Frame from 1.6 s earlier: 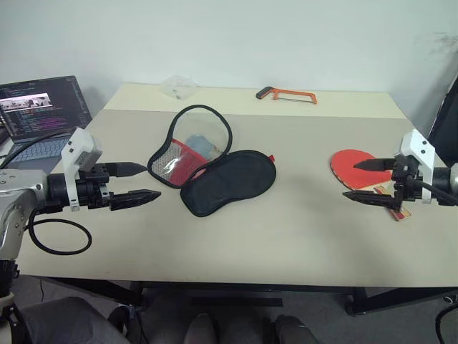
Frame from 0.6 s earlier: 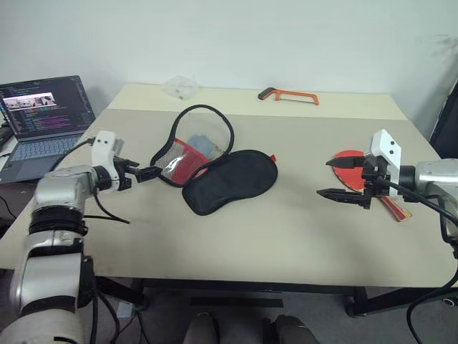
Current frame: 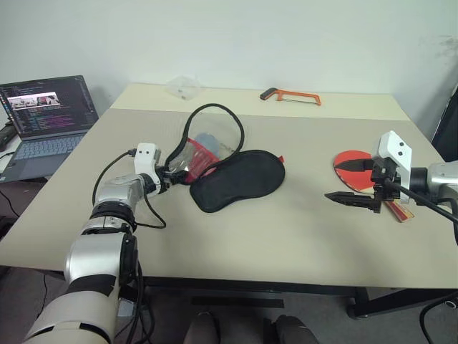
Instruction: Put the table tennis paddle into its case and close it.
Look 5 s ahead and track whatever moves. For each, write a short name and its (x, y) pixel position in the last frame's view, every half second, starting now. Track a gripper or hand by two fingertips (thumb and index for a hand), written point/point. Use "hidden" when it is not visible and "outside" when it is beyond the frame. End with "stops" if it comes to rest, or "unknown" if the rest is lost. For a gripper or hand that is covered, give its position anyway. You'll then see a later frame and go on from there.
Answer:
red and black paddle case: (221, 161) (225, 158) (228, 155) (235, 153) (244, 153) (246, 155) (246, 155) (245, 154) (246, 155) (254, 157) (260, 152)
blue and white plush keychain: (207, 146) (209, 144) (212, 142) (215, 141) (215, 139) (215, 138) (214, 138) (213, 138) (215, 138) (217, 138) (219, 137)
left gripper: (174, 172)/(189, 173) (176, 168)/(192, 170) (178, 164)/(194, 168) (187, 161)/(202, 165) (199, 159)/(207, 163) (187, 166)/(201, 168) (196, 178)/(211, 185) (234, 189)/(245, 203) (250, 194)/(259, 207) (267, 192)/(274, 203) (279, 181)/(286, 190)

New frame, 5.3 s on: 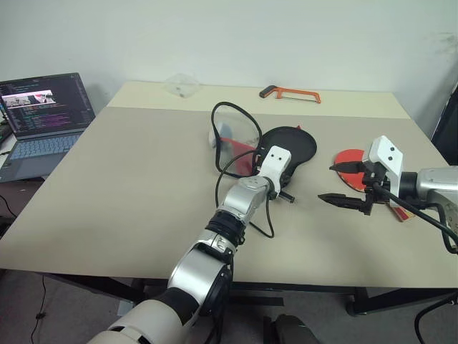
red and black paddle case: (261, 145) (254, 147) (258, 148) (259, 148) (260, 152) (262, 158) (266, 163) (267, 164) (270, 164) (264, 164) (263, 164)
red table tennis paddle: (366, 177) (358, 174) (364, 176) (366, 176) (366, 176) (367, 177) (367, 177) (366, 176) (369, 178) (363, 175) (357, 156)
blue and white plush keychain: (220, 135) (213, 135) (217, 135) (218, 135) (218, 137) (219, 139) (220, 141) (218, 143) (221, 143) (215, 143) (214, 143)
left gripper: (284, 172)/(290, 179) (260, 156)/(267, 166) (188, 171)/(196, 186) (167, 172)/(176, 187) (168, 167)/(178, 182) (170, 164)/(180, 179) (172, 162)/(182, 177) (174, 163)/(183, 177) (183, 166)/(191, 180) (195, 166)/(201, 182) (194, 168)/(200, 184)
right gripper: (328, 168)/(318, 196) (335, 155)/(315, 174) (311, 148)/(295, 169) (289, 166)/(280, 185) (290, 173)/(283, 188) (300, 174)/(294, 185) (310, 175)/(305, 182) (314, 171)/(309, 178) (379, 145)/(355, 158) (390, 174)/(372, 189) (380, 165)/(365, 175)

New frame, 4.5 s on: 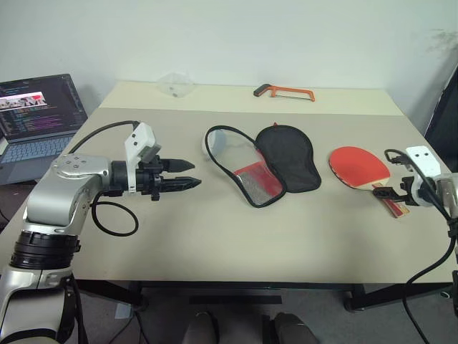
red and black paddle case: (263, 164) (263, 164) (262, 164) (261, 163) (262, 164) (263, 164) (264, 164) (266, 163) (265, 164) (271, 163) (290, 156)
red table tennis paddle: (363, 175) (357, 155) (350, 135) (327, 128) (311, 135) (295, 142) (287, 146) (288, 150) stops
left gripper: (195, 166)/(202, 182) (194, 169)/(200, 184) (192, 171)/(199, 187) (191, 174)/(199, 189) (192, 174)/(200, 190) (194, 175)/(202, 190) (195, 175)/(202, 190) (193, 172)/(200, 188) (198, 177)/(203, 187) (241, 173)/(245, 178) (281, 156)/(287, 163)
right gripper: (391, 176)/(373, 191) (379, 164)/(364, 174) (368, 152)/(356, 157) (341, 148)/(331, 151) (325, 153)/(315, 157) (309, 159)/(299, 162) (301, 160)/(291, 164) (316, 144)/(296, 154) (332, 160)/(320, 184) (329, 159)/(314, 185) (362, 137)/(338, 159)

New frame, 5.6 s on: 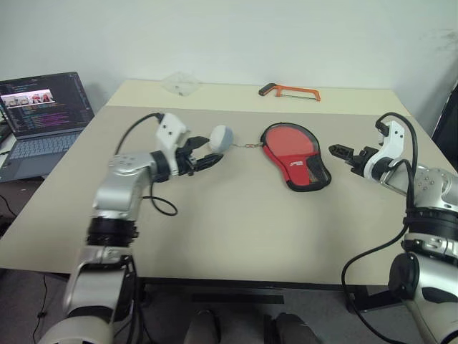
red and black paddle case: (295, 156) (293, 156) (281, 155) (275, 155) (271, 155) (263, 155) (262, 169) (258, 196) (258, 219) (256, 228) (255, 231)
red table tennis paddle: (293, 150) (291, 150) (279, 150) (273, 150) (270, 150) (262, 150) (260, 163) (255, 188) (255, 211) (253, 219) (253, 222)
blue and white plush keychain: (221, 139) (221, 139) (212, 140) (209, 141) (206, 141) (205, 141) (208, 141) (208, 143) (213, 156) (212, 159) (214, 162)
left gripper: (210, 140)/(223, 155) (198, 168)/(214, 192) (199, 165)/(216, 189) (202, 165)/(219, 188) stops
right gripper: (335, 148)/(328, 148) (318, 170)/(314, 166) (300, 172)/(297, 166) (290, 170)/(287, 164) (282, 164)/(278, 157) (272, 174)/(268, 168) (269, 191)/(266, 186) (262, 226)/(259, 222) (266, 255)/(263, 249) (264, 263)/(261, 259) (271, 262)/(265, 260)

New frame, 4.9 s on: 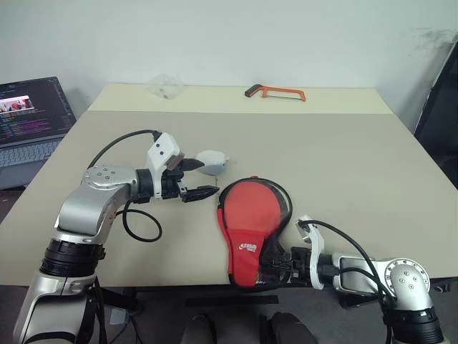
red and black paddle case: (254, 231) (261, 230) (264, 230) (264, 230) (263, 230) (263, 230) (264, 230) (266, 231) (265, 230) (262, 231) (260, 231)
red table tennis paddle: (251, 222) (259, 221) (261, 221) (262, 221) (260, 221) (260, 221) (262, 222) (264, 223) (262, 223) stops
blue and white plush keychain: (212, 163) (220, 161) (223, 161) (224, 161) (223, 159) (223, 154) (254, 141) (289, 149) (280, 159) (286, 162) (293, 163)
white VR controller: hidden hidden hidden hidden hidden hidden (19, 125) (27, 159) (16, 172) hidden hidden
left gripper: (205, 164)/(220, 188) (204, 162)/(219, 186) (213, 148)/(230, 168) (221, 147)/(237, 164) (225, 154)/(234, 168) (220, 146)/(231, 157) (248, 138)/(256, 146) (279, 146)/(287, 150) (272, 154)/(282, 159) (267, 151)/(274, 167) (255, 145)/(262, 167)
right gripper: (262, 268)/(259, 263) (306, 236)/(290, 247) (276, 207)/(259, 218) (258, 191)/(240, 201) (256, 193)/(237, 205) (254, 197)/(236, 210) (252, 203)/(235, 216) (252, 206)/(236, 220) (250, 206)/(234, 219) (248, 206)/(232, 219) (247, 206)/(230, 219)
human hand: outside outside outside outside outside outside (25, 143)/(38, 109) (30, 176)/(59, 140) (15, 190)/(45, 145) outside outside

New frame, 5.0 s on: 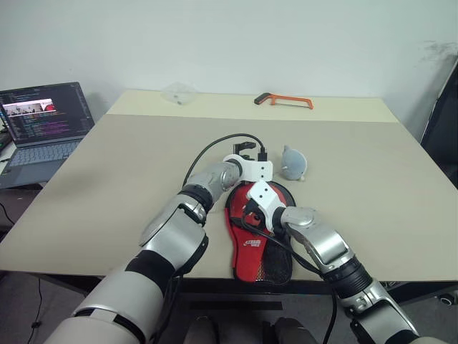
red and black paddle case: (260, 231) (264, 232) (265, 232) (264, 232) (262, 232) (262, 232) (266, 232) (267, 232) (258, 238) (254, 241) (251, 240)
blue and white plush keychain: (293, 163) (299, 163) (299, 163) (298, 164) (295, 164) (299, 165) (326, 170) (336, 218) (326, 272) (321, 289) (320, 260)
left gripper: (255, 145)/(262, 167) (210, 131)/(225, 162) (230, 149)/(240, 176) (254, 175)/(269, 197) (261, 186)/(279, 205) (259, 186)/(277, 205) (261, 187)/(279, 206) stops
right gripper: (247, 206)/(230, 219) (268, 214)/(251, 229) (286, 150)/(266, 176) (294, 151)/(279, 158) (295, 155)/(282, 156) (299, 158)/(289, 162) (324, 162)/(315, 169) (337, 209)/(333, 221) (325, 263)/(324, 279) (320, 280)/(319, 297) (315, 244)/(317, 269)

